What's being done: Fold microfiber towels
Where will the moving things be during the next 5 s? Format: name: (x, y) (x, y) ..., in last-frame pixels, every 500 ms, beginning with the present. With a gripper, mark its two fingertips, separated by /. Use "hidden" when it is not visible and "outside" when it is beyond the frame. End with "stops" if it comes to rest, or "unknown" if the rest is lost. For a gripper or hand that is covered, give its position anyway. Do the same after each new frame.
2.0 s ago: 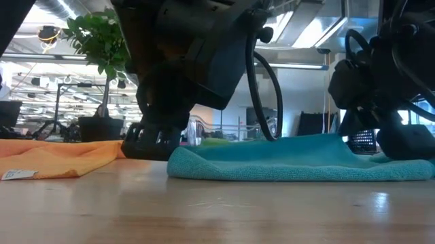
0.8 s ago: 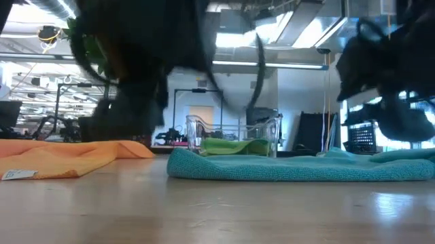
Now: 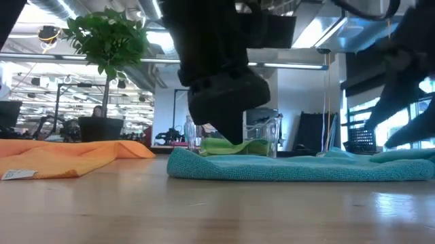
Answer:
teal microfiber towel: (298, 168) (295, 169) (286, 170) (272, 172) (245, 177) (216, 182) (207, 184) stops
robot's left gripper: (233, 130)/(238, 143) (198, 162)/(201, 179) (186, 164)/(188, 182) (168, 167)/(171, 185) (134, 180)/(146, 194) (142, 121)/(157, 125) (216, 64)/(237, 60) (200, 113)/(208, 122) (206, 145)/(210, 154) (216, 172)/(216, 173) (205, 147)/(205, 147)
robot's right gripper: (388, 147)/(370, 129) (416, 179)/(393, 159) (414, 177)/(392, 158) (420, 94)/(397, 80) outside/(405, 82) outside/(401, 94) (382, 125)/(354, 121) (333, 149)/(318, 138) (348, 168)/(329, 161) (352, 150)/(333, 146) (350, 134)/(331, 134)

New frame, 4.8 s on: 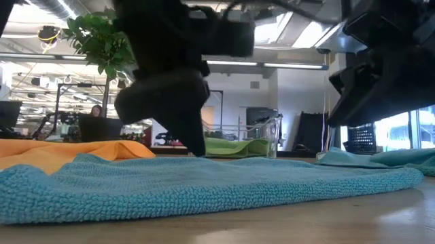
teal microfiber towel: (207, 184) (207, 184) (208, 186) (209, 185) (212, 181) (212, 180) (212, 180) (212, 180) (212, 180) (214, 180) (215, 181)
robot's left gripper: (202, 155)/(202, 155) (193, 166)/(193, 166) (200, 178)/(200, 178) (209, 176)/(209, 177) (223, 170)/(224, 170) (209, 169)/(209, 169) (227, 150)/(227, 151) (213, 157)/(211, 159) (225, 150)/(215, 155) (215, 174)/(208, 179) (207, 175)/(212, 179)
robot's right gripper: (349, 125)/(330, 125) (333, 151)/(317, 149) (321, 168)/(309, 166) (287, 176)/(281, 173) (270, 164)/(266, 160) (315, 116)/(304, 121) (318, 128)/(308, 133) (334, 144)/(321, 148) (388, 156)/(363, 163) (415, 166)/(384, 170) (415, 166)/(384, 171)

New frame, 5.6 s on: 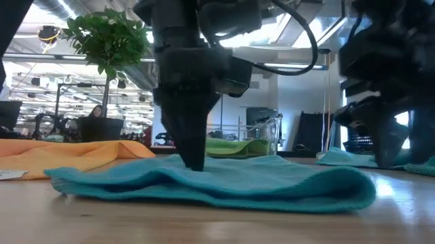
teal microfiber towel: (217, 182) (217, 182) (217, 182) (217, 182) (220, 183) (224, 184) (226, 184) (227, 184) (228, 184) (251, 179) (266, 148)
robot's left gripper: (196, 170)/(200, 171) (201, 136)/(202, 136) (172, 145)/(170, 146) (139, 163)/(134, 170) (115, 168)/(106, 176) (84, 171)/(68, 183) (94, 125)/(54, 142) (106, 168)/(59, 198) (107, 177)/(71, 201) (91, 191)/(89, 193) (111, 91)/(111, 91)
robot's right gripper: (426, 163)/(390, 168) outside/(396, 79) (413, 191)/(348, 158) (399, 213)/(337, 181) (417, 222)/(355, 192) (392, 211)/(388, 209) (400, 215)/(373, 202) (409, 219)/(374, 203) (413, 220)/(386, 208) (402, 212)/(400, 211) outside

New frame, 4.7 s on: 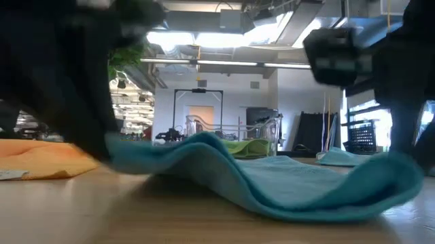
teal microfiber towel: (260, 176) (268, 126) (267, 144) (266, 157) (272, 162) (276, 164) stops
robot's left gripper: (111, 159)/(111, 160) (95, 65)/(95, 65) (191, 87)/(191, 87) (194, 120)/(194, 121) (194, 136)/(193, 138) (199, 129)/(199, 137) (211, 114)/(211, 121) (223, 106)/(224, 112) (266, 102)/(269, 108) (283, 111)/(287, 116) (308, 93)/(314, 96)
robot's right gripper: (409, 182)/(406, 181) outside (341, 123)/(340, 122) (324, 131)/(323, 130) (330, 153)/(329, 152) (330, 163)/(324, 155) (328, 138)/(323, 130) (335, 125)/(329, 119) (321, 118)/(313, 115) (319, 115)/(310, 113) (344, 118)/(331, 117)

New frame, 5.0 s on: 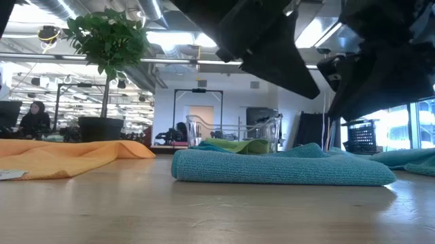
teal microfiber towel: (277, 165) (277, 165) (277, 165) (277, 165) (277, 165) (277, 165) (277, 165) (276, 165) (277, 162) (267, 148) (234, 125)
robot's left gripper: (308, 93)/(314, 96) (307, 95)/(313, 98) (261, 80)/(263, 83) (246, 96)/(246, 99) (231, 102)/(232, 106) (229, 111)/(231, 113) (227, 111)/(228, 113) (224, 111)/(225, 114) (222, 112)/(223, 115) (198, 63)/(196, 58) (196, 31)/(196, 22)
robot's right gripper: (344, 118)/(331, 117) (340, 114)/(327, 112) (405, 98)/(366, 101) (384, 152)/(329, 138) (394, 170)/(337, 156) (370, 143)/(321, 134) (304, 191)/(278, 171) (292, 200)/(275, 184) (281, 185)/(280, 184) (271, 135)/(270, 135) (230, 95)/(230, 95)

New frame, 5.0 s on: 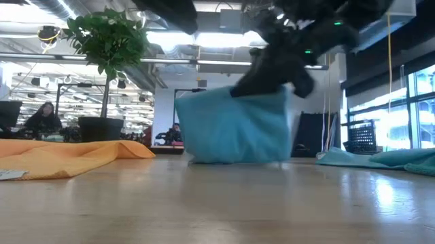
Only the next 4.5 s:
teal microfiber towel: (234, 125) (232, 121) (232, 116) (232, 120) (233, 134) stops
robot's left gripper: (196, 31)/(196, 22) (194, 28)/(193, 18) (194, 28)/(193, 19) (197, 33)/(196, 24) (196, 33)/(195, 24) (197, 33)/(196, 24) (198, 33)/(198, 24) (195, 50)/(199, 44) (127, 82)/(130, 83) (84, 95)/(80, 92)
robot's right gripper: (230, 95)/(230, 95) (229, 94)/(229, 94) (231, 105)/(231, 105) (225, 110)/(225, 110) (231, 122)/(231, 122) (232, 129)/(234, 124) (230, 121)/(234, 112) (228, 80)/(232, 80) (266, 44)/(259, 52) (359, 44)/(322, 58)

